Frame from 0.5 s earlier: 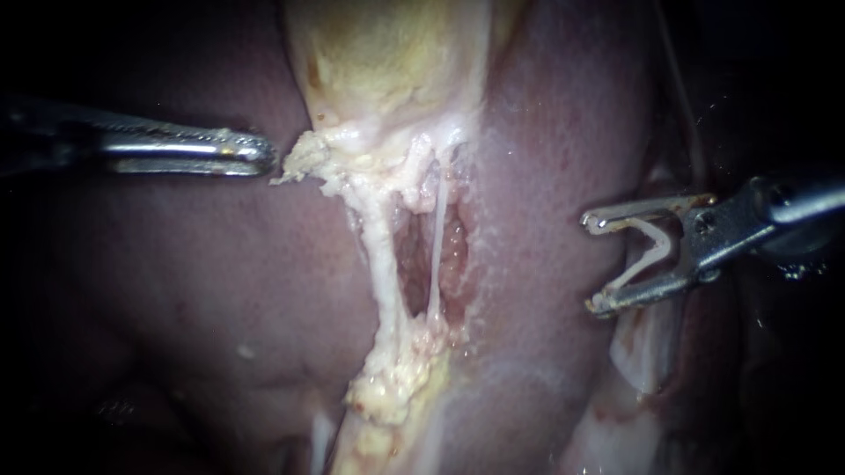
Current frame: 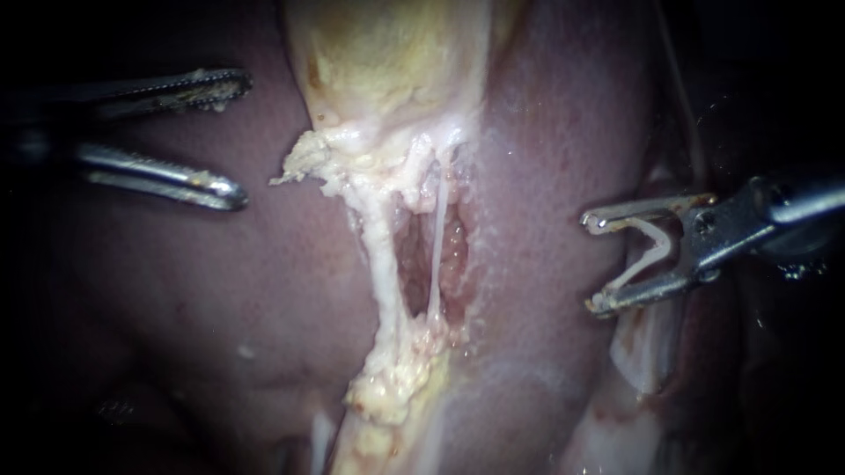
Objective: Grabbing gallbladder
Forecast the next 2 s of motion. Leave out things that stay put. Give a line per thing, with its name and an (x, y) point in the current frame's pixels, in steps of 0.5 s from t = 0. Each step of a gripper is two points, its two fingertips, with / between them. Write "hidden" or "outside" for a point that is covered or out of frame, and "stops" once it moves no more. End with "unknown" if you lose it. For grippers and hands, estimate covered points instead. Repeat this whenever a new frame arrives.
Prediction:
yellowish gallbladder: (389, 82) (394, 81) (399, 80) (384, 78) (354, 77)
left gripper: (248, 82)/(244, 201) (292, 104)/(292, 181) (336, 127)/(339, 162) (317, 127)/(319, 144) (255, 112)/(253, 127)

